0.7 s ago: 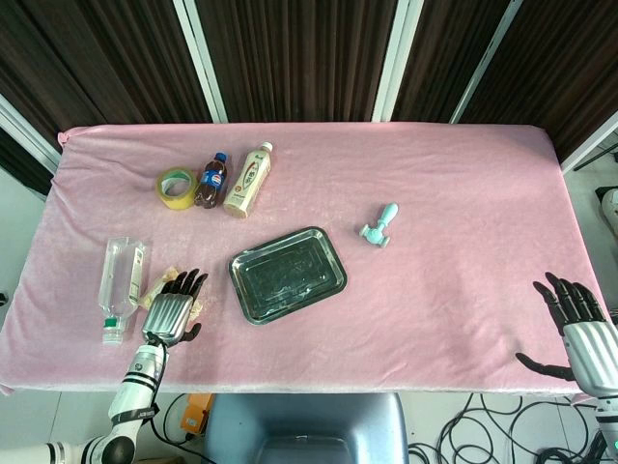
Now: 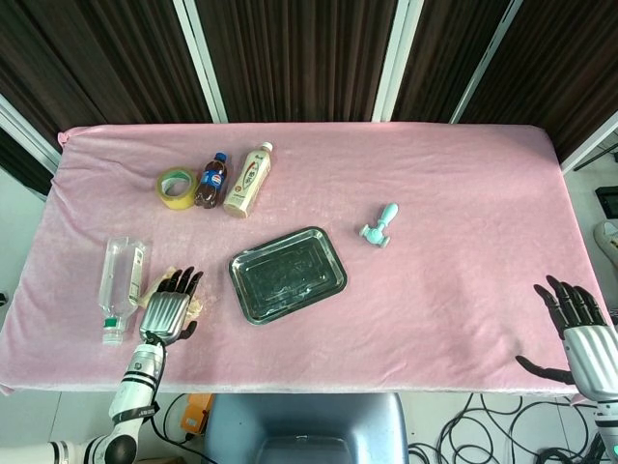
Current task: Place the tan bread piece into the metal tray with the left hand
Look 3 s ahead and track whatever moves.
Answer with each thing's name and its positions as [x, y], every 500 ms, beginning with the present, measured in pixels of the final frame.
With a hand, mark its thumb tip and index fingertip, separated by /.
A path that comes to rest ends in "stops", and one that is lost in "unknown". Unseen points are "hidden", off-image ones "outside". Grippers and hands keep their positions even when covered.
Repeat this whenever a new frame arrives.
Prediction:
tan wrapped bread piece: [171, 297] [168, 298] [182, 297] [228, 275] [267, 265] [277, 272] [277, 272]
left robot hand: [194, 323]/[201, 273] [182, 317]/[185, 272] [196, 299]/[198, 279] [240, 273]/[244, 249] [266, 264]/[270, 225] [213, 289]/[215, 237] [142, 311]/[144, 260]
right robot hand: [517, 358]/[535, 286] [513, 358]/[529, 286] [511, 358]/[527, 287] [515, 360]/[531, 288] [516, 361]/[531, 288] [511, 361]/[525, 288] [508, 361]/[520, 289]

